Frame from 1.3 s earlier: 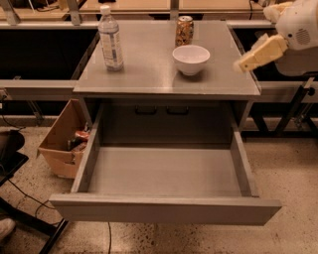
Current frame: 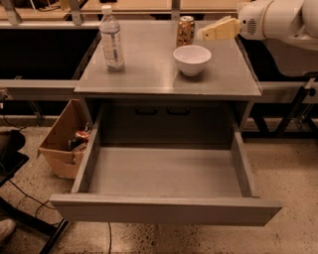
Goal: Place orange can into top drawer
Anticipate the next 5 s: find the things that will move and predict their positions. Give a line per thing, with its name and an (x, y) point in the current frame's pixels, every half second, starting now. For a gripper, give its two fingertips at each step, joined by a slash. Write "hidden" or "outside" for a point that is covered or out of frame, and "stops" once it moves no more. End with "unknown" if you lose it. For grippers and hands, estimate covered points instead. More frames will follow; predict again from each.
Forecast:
orange can: (184, 32) (184, 32) (184, 32) (184, 32) (184, 32) (184, 32) (184, 32) (183, 32) (180, 33) (178, 31) (189, 22)
robot gripper: (199, 35)/(225, 18) (172, 32)/(196, 21) (159, 26)/(181, 18) (155, 21)/(176, 15) (158, 24)/(180, 16) (160, 26)/(182, 18) (165, 26)/(181, 18) (170, 25)/(179, 19) (169, 25)/(176, 20) (167, 23)/(175, 17) (176, 13)/(185, 6)

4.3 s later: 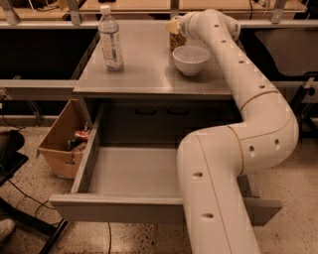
orange can: (178, 35) (184, 25) (209, 14) (239, 5) (269, 4) (265, 63) (279, 111) (266, 117) (227, 135) (192, 146) (173, 155)
robot gripper: (167, 26)/(174, 20) (172, 16)/(180, 10) outside outside outside (253, 54)/(264, 42) (268, 104)/(278, 93) (254, 110)/(264, 99) (215, 132)/(224, 118) (181, 145)/(189, 128) (162, 154)/(170, 137)

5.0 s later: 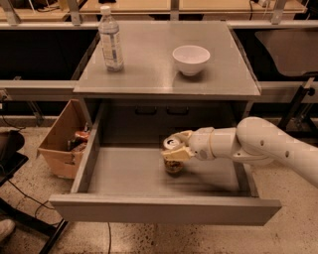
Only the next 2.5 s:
robot gripper: (162, 154)/(170, 137) (162, 154)/(170, 137) (163, 152)/(172, 135) (162, 159)/(178, 129) (161, 155)/(180, 115) (160, 147)/(179, 103)

